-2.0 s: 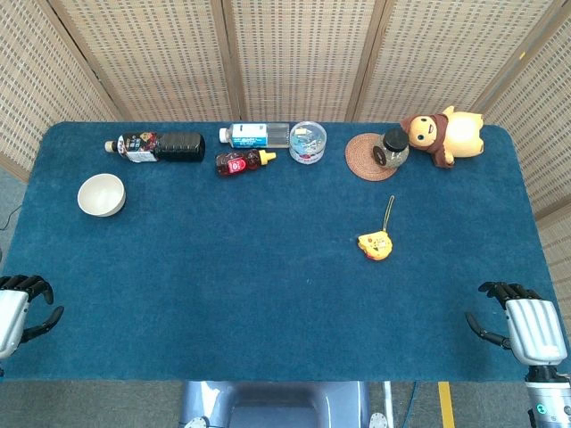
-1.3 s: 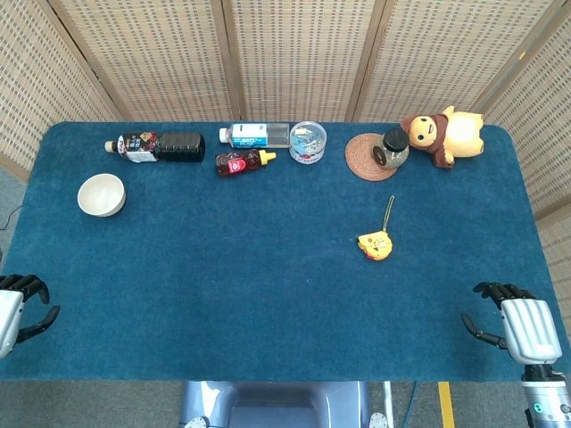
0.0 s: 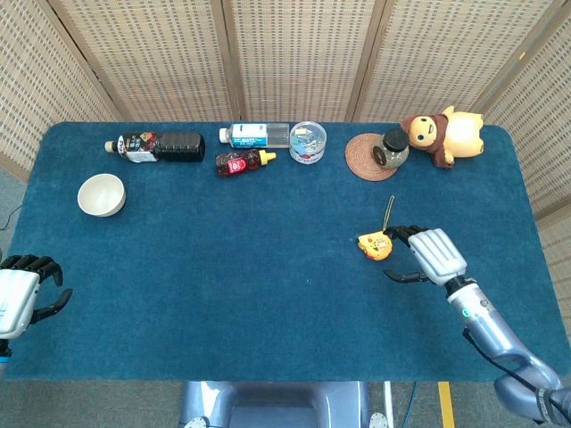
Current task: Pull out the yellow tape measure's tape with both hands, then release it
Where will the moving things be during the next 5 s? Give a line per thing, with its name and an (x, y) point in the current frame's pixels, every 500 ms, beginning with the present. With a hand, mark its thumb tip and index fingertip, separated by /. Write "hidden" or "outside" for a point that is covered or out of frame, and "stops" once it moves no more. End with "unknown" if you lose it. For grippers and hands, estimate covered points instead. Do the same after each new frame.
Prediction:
yellow tape measure: (376, 245) (376, 245) (376, 245) (376, 245) (377, 245) (372, 248) (372, 246) (365, 263) (339, 268) (320, 269) (315, 269)
left robot hand: (70, 290)/(60, 284) (70, 281)/(60, 276) (70, 280)/(59, 276) (67, 281)/(55, 276) (64, 282)/(53, 277) (62, 283)/(50, 278) (78, 280)/(68, 274) (130, 271)/(123, 263) (182, 270)/(177, 260) (220, 267)/(217, 254) (243, 264)/(238, 254)
right robot hand: (385, 271)/(384, 233) (375, 249)/(372, 214) (375, 257)/(373, 221) (375, 259)/(372, 225) (374, 259)/(375, 228) (368, 262)/(370, 231) (368, 261)/(371, 229) (362, 280)/(364, 246) (337, 286)/(337, 249) (320, 290)/(317, 251) (314, 289)/(312, 251)

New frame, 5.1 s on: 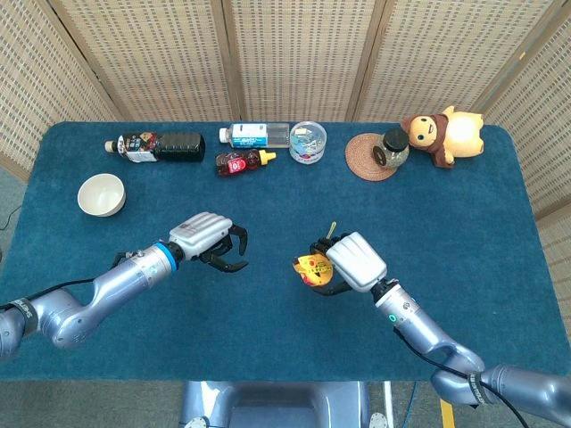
left robot hand: (247, 263)/(242, 254) (261, 260)/(256, 258) (264, 262)/(264, 254) (266, 264)/(277, 250) (273, 264)/(286, 253) (279, 266)/(291, 256) (283, 266)/(295, 255) (286, 267)/(298, 257) (286, 266)/(297, 256) (283, 265)/(294, 254) (279, 263)/(288, 255)

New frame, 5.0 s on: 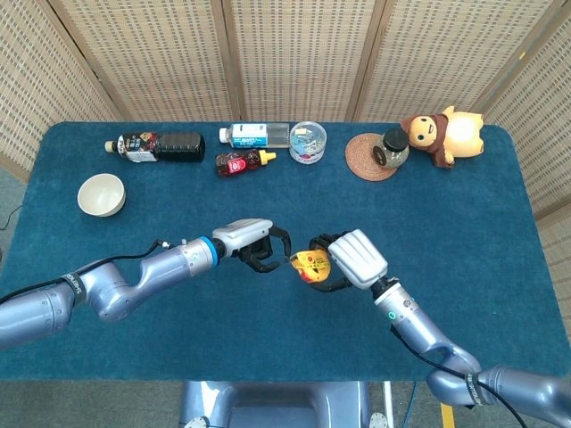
yellow tape measure: (311, 266) (312, 262) (313, 261) (319, 262) (334, 264) (351, 265) (367, 262) (373, 261) (370, 262) (359, 263) (357, 263)
left robot hand: (279, 263)/(288, 255) (279, 259)/(284, 255) (281, 257)/(283, 254) (279, 257)/(280, 254) (261, 259)/(263, 256) (241, 261)/(243, 258) (219, 259)/(220, 256) (202, 258)/(205, 255) (213, 258)/(215, 255) (243, 260)/(245, 257) (256, 262)/(263, 250)
right robot hand: (310, 284)/(311, 247) (310, 282)/(312, 244) (312, 280)/(312, 243) (317, 280)/(318, 243) (332, 282)/(334, 245) (347, 284)/(350, 247) (363, 280)/(366, 244) (370, 279)/(372, 244) (366, 280)/(368, 244) (356, 282)/(358, 245) (354, 282)/(356, 244)

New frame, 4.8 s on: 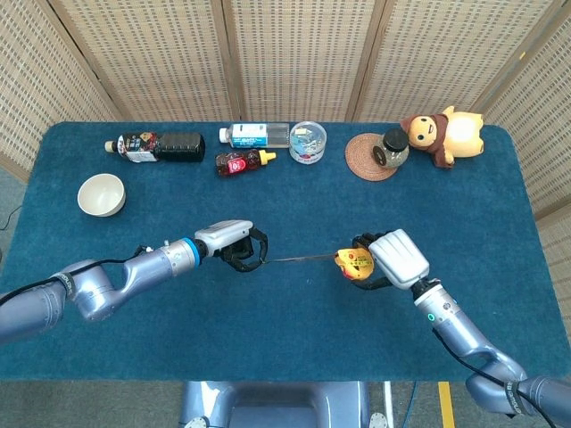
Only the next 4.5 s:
yellow tape measure: (355, 264) (360, 261) (367, 260) (373, 258) stops
left robot hand: (260, 262)/(262, 259) (249, 261)/(264, 235) (221, 252)/(240, 215) (186, 249)/(203, 208) (170, 249)/(184, 207) (149, 246)/(160, 211) (103, 247)/(103, 231) (54, 265)/(47, 263) (46, 293)/(37, 292) (41, 294)/(33, 293)
right robot hand: (352, 283)/(354, 245) (358, 280)/(359, 243) (364, 278)/(366, 243) (369, 274)/(372, 239) (370, 272)/(370, 231) (374, 262)/(378, 226) (394, 254)/(405, 233) (424, 262)/(439, 250) (457, 282)/(474, 272) (460, 287)/(477, 276)

